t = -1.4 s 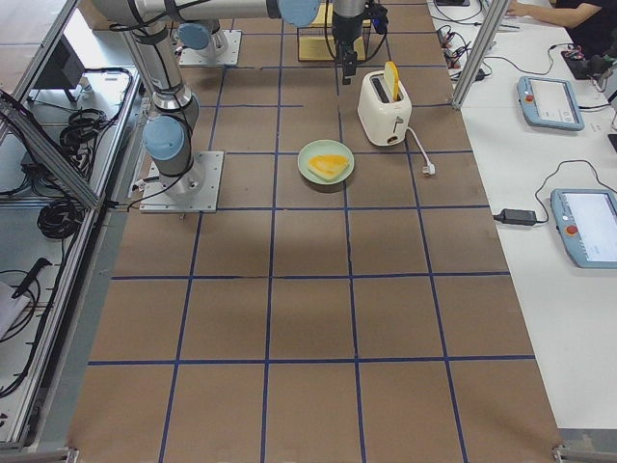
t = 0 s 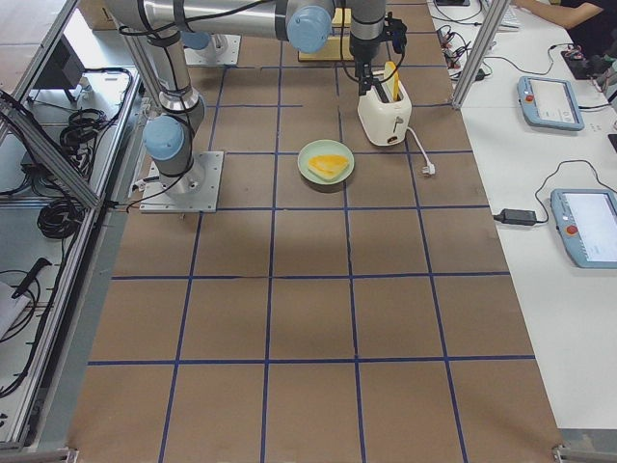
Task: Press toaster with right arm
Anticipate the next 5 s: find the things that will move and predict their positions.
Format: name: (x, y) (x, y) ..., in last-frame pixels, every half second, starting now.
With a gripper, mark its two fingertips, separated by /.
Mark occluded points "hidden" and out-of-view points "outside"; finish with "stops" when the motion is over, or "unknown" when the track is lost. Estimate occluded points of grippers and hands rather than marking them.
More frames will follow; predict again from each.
black robot gripper: (363, 95)/(362, 94) (384, 107)/(382, 106) (404, 119)/(402, 117) (402, 121)/(400, 120) (401, 122)/(400, 120) (401, 124)/(399, 122) (401, 129)/(399, 127) (401, 131)/(399, 129) (401, 133)/(399, 131) (404, 134)/(402, 132) (418, 127)/(416, 125)

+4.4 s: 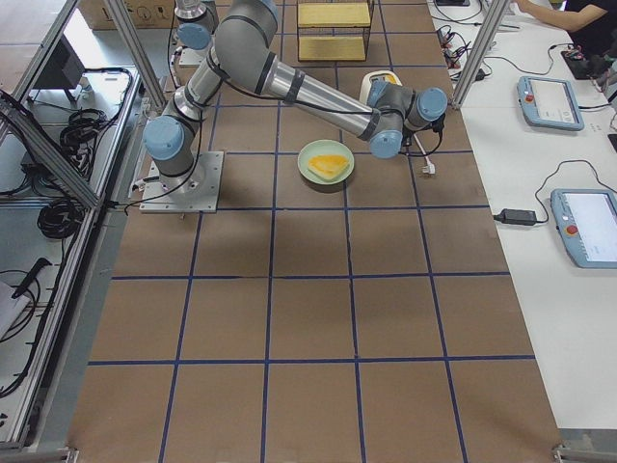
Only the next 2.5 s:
black robot gripper: (401, 135)/(399, 133) (416, 129)/(414, 126) (426, 118)/(424, 115) (376, 90)/(374, 88) (352, 86)/(350, 84) (341, 89)/(339, 87)

